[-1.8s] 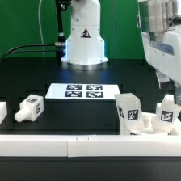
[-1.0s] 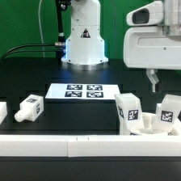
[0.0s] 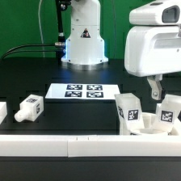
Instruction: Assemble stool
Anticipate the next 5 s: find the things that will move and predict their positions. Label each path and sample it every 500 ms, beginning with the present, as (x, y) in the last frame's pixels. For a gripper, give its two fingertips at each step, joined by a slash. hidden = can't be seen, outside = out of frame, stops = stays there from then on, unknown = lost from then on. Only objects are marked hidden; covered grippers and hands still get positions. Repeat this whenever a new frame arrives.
white stool leg: (130, 114) (130, 114) (129, 113) (127, 112) (126, 108) (128, 104) (135, 102) (141, 103) (147, 104) stops
white stool leg: (167, 115) (167, 115) (166, 115) (165, 116) (161, 117) (154, 117) (139, 117) (134, 115) (130, 114) stops
gripper: (162, 97)/outside (165, 101)/(174, 94) (160, 105)/(167, 97) (161, 103)/(165, 99) (151, 102)/(167, 101) (146, 101)/(164, 102) (136, 101)/(153, 104) (133, 100)/(145, 105) (132, 98)/(137, 103) (120, 80)/(134, 86) (118, 80)/(132, 86)

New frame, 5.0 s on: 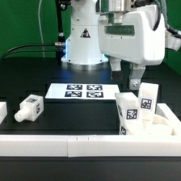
white stool leg: (30, 108) (30, 108) (30, 108) (30, 108) (30, 108) (30, 108) (30, 108) (32, 108) (48, 98) (52, 99) (55, 99)
gripper: (118, 80)/(132, 86) (86, 80)/(106, 85) (91, 81)/(118, 85) (45, 85)/(76, 87) (30, 86)/(61, 87) (13, 95)/(42, 97) (19, 104)/(46, 107) (26, 105)/(39, 106) (39, 97)/(53, 97) (42, 98)/(55, 96) (45, 99)/(56, 96)

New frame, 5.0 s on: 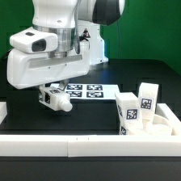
white stool leg: (55, 99) (69, 98) (70, 97) (68, 97) (63, 97) (63, 102) stops
gripper: (45, 99)/(56, 96) (61, 99)/(66, 94) (61, 99)/(61, 94) (64, 100)/(58, 94) (64, 100)/(55, 95) (67, 103)/(51, 97) (70, 98)/(49, 87) (66, 98)/(53, 86) (53, 96)/(57, 86) (49, 94)/(69, 89) (41, 93)/(70, 94)

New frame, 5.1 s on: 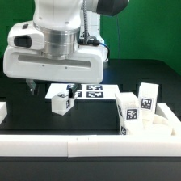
white stool leg: (64, 102) (64, 102) (64, 102) (64, 102) (64, 102) (64, 102) (63, 96) (61, 78) (74, 64) (105, 50) (131, 56)
gripper: (39, 93)/(68, 95) (44, 93)/(70, 98) (48, 91)/(71, 96) (46, 94)/(71, 97) (46, 93)/(70, 96) (51, 98)/(73, 104) (55, 99)/(68, 103) (54, 78)/(67, 79) (67, 63)/(82, 64) (94, 48)/(112, 48) (138, 50)/(155, 53)

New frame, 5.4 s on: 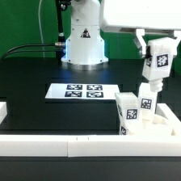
round white stool seat: (146, 130) (146, 130) (146, 130) (146, 130) (146, 130) (146, 130) (145, 129) (143, 128) stops
white stool leg: (147, 104) (147, 104) (147, 104) (147, 104) (147, 104) (147, 104) (146, 103) (144, 103) (143, 102) stops
white stool leg: (130, 113) (130, 113) (130, 113) (130, 113) (130, 113) (130, 113) (128, 113) (126, 112) stops
white stool leg: (159, 62) (162, 74) (165, 86) (174, 93) (175, 94) (169, 98) (166, 103) (164, 107) (163, 109) stops
gripper: (151, 56)/(168, 57) (169, 68)/outside (149, 77)/(163, 79) outside (175, 86)/outside (169, 90)/(179, 93) (165, 96)/(175, 98) (163, 100)/(173, 102) (161, 102)/(171, 105) (157, 92)/(178, 96) (159, 80)/outside

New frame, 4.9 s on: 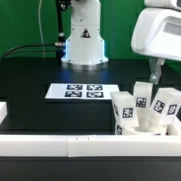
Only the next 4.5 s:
round white stool seat: (141, 128) (141, 128) (141, 128) (141, 128) (141, 127) (140, 127) (134, 123) (130, 121) (127, 117) (125, 115)
white stool leg: (143, 102) (143, 102) (143, 102) (142, 102) (141, 102) (140, 102) (144, 100) (148, 101) (153, 103) (155, 105)
white stool leg: (125, 112) (125, 112) (125, 112) (125, 112) (125, 112) (126, 112) (119, 101) (118, 95) (117, 91) (120, 88)
white stool leg: (163, 109) (163, 109) (163, 109) (163, 109) (163, 109) (163, 109) (152, 106) (146, 104) (140, 101) (136, 100)
gripper: (160, 83)/outside (162, 80)/outside (170, 84)/(174, 81) (179, 91)/(169, 84) (177, 103)/(158, 90) (168, 99)/(159, 93) (151, 96)/(154, 94) (148, 92)/(157, 95) (134, 87)/(150, 94) (134, 85)/(149, 95)

